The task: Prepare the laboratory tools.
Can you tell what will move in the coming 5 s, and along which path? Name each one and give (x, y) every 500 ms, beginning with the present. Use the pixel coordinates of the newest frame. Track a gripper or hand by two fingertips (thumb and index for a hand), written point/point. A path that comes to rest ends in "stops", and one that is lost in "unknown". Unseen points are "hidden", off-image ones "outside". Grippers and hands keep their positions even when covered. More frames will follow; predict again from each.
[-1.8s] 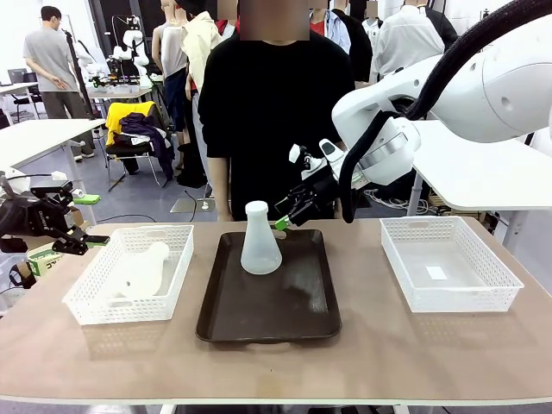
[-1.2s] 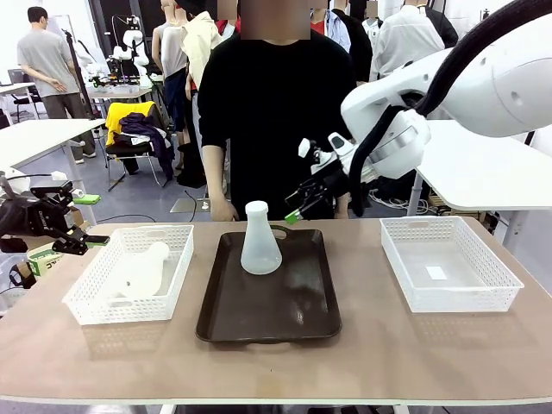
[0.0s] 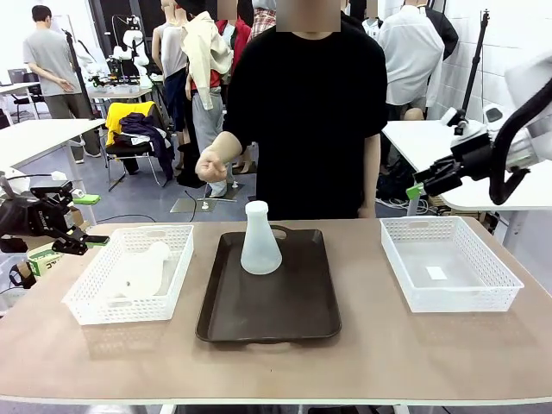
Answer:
hand on the left: (212, 168)/(198, 171) (200, 182)/(178, 196) (191, 192)/(162, 214) (191, 192)/(163, 213) (191, 192)/(164, 213) (192, 192)/(165, 213) (194, 193)/(168, 213) (196, 194)/(172, 212) (199, 194)/(175, 213) (201, 195)/(178, 213) (203, 195)/(182, 213)
robot's left gripper: (98, 204)/(108, 240) (98, 204)/(108, 240) (98, 204)/(108, 240) (98, 204)/(108, 240) (113, 197)/(110, 220) (125, 209)/(109, 210) (147, 237)/(118, 236) (169, 243)/(137, 244) (174, 248)/(142, 248) (173, 254)/(141, 254) (169, 257)/(146, 257)

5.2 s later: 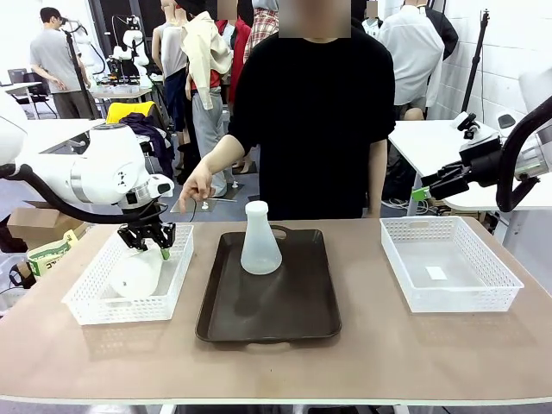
translucent white conical flask: (138, 271) (138, 271) (138, 271) (138, 271) (138, 271) (137, 269) (125, 254) (115, 225) (121, 217) stops
hand on the left: (204, 195)/(183, 213) (224, 198)/(214, 204) (238, 208)/(229, 217) (251, 219)/(244, 230) (256, 223)/(250, 235) (256, 224)/(250, 236) (256, 224)/(250, 236) (259, 223)/(253, 235) (261, 220)/(256, 232) stops
hand on the right: (366, 224)/(370, 237) (366, 224)/(370, 237) (366, 224)/(370, 237) (366, 224)/(370, 237) (365, 224)/(369, 237) (365, 224)/(370, 237) (363, 220)/(368, 234) (346, 211)/(358, 223) (328, 199)/(327, 215) (316, 199)/(312, 222) (305, 202)/(302, 232)
robot's left gripper: (167, 258)/(149, 258) (167, 259)/(150, 259) (167, 259)/(150, 259) (167, 259)/(150, 259) (167, 259)/(150, 259) (167, 259)/(150, 259) (157, 241)/(139, 242) (149, 204)/(132, 207) (160, 196)/(144, 198) stops

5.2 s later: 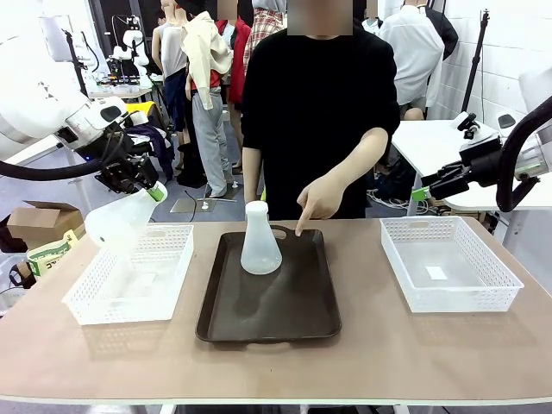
translucent white conical flask: (122, 218) (155, 196) (204, 173) (234, 186) (249, 202) (263, 210) (287, 253) (285, 265) (278, 268) (274, 274) (273, 279)
hand on the left: (258, 216)/(252, 229) (253, 218)/(247, 230) outside outside outside (246, 222)/(241, 234) (245, 223)/(241, 235) (244, 225)/(240, 237) stops
hand on the right: (300, 204)/(298, 235) (301, 203)/(299, 236) (305, 201)/(304, 232) (307, 201)/(307, 232) (310, 200)/(310, 229) (315, 198)/(315, 225) (337, 194)/(333, 214) (351, 214)/(356, 225) (352, 220)/(356, 233) stops
robot's left gripper: (161, 199)/(146, 201) (192, 173)/(180, 175) (232, 130)/(228, 131) (258, 164)/(257, 158) (258, 164)/(257, 157) (280, 184)/(279, 172) (304, 230)/(301, 215) (298, 246)/(295, 233) (289, 244)/(285, 232) (293, 254)/(289, 242) (289, 278)/(285, 253)

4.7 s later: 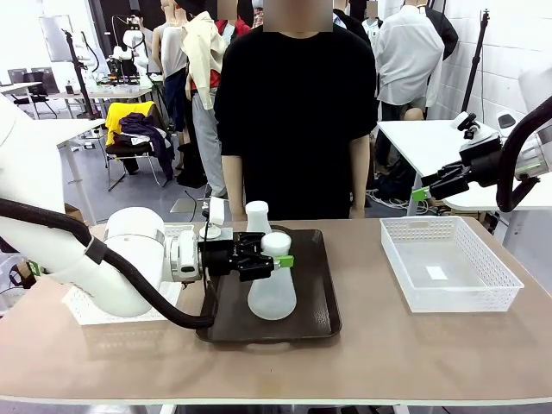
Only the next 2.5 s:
hand on the right: (350, 222)/(354, 235) (347, 222)/(351, 235) (343, 223)/(347, 236) (341, 223)/(346, 236) stops
robot's left gripper: (293, 261)/(289, 245) (286, 281)/(283, 254) (279, 270)/(276, 244) stops

